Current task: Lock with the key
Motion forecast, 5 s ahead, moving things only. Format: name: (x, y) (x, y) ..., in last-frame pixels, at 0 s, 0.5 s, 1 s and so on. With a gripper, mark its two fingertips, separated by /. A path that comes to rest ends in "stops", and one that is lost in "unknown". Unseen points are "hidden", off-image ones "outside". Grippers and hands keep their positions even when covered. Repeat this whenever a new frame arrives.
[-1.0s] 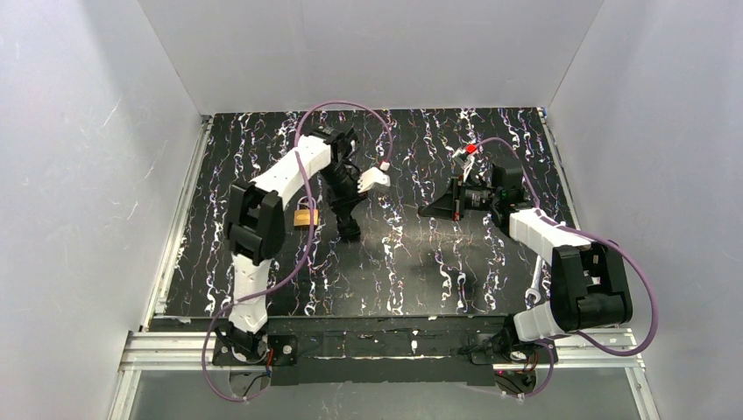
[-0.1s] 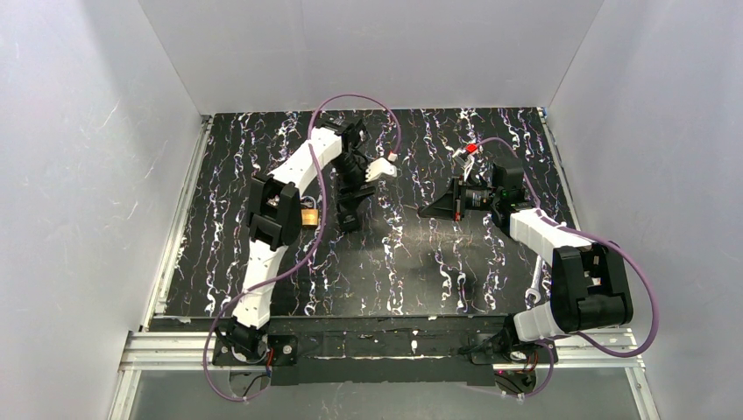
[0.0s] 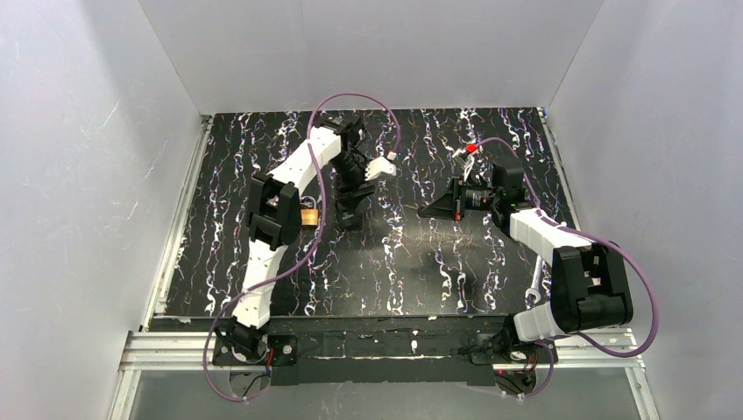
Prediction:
small black-headed key: (414, 209) (413, 204) (412, 200) (411, 200) (411, 200) (411, 200) (375, 186) (350, 196) (345, 198) (332, 201) (325, 200)
left gripper: (341, 217)/(356, 215) (333, 206)/(351, 199) (336, 199)/(348, 187) (350, 203)/(357, 185) (360, 204)/(363, 185) (366, 209)/(369, 189) (325, 173)/(327, 160) (297, 183)/(304, 174) (293, 186)/(302, 177) (288, 189)/(298, 178) (259, 180)/(268, 168)
right gripper: (419, 212)/(419, 209) (418, 208)/(418, 204) (416, 203)/(416, 200) (416, 203)/(416, 200) (416, 203)/(416, 200) (416, 203)/(416, 200) (380, 189)/(379, 186) (354, 198)/(352, 194) (350, 199)/(347, 195) (349, 205)/(342, 198) (374, 189)/(368, 183)

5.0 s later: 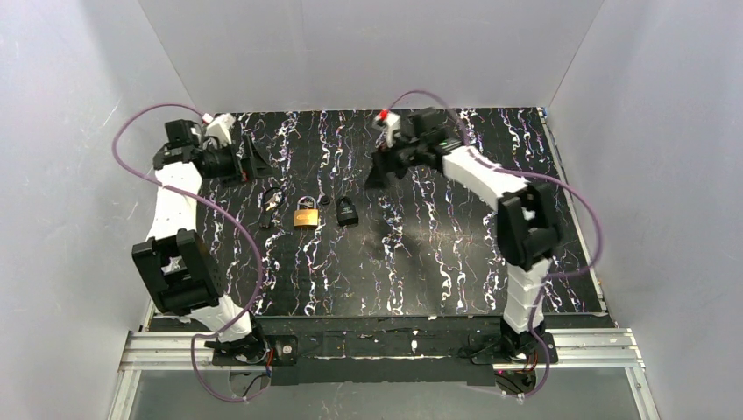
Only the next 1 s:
left gripper: (260, 180)/(269, 167) (237, 191)/(246, 178) (240, 206)/(249, 193)
right gripper: (369, 189)/(363, 183) (469, 178)/(464, 171) (495, 203)/(489, 196)

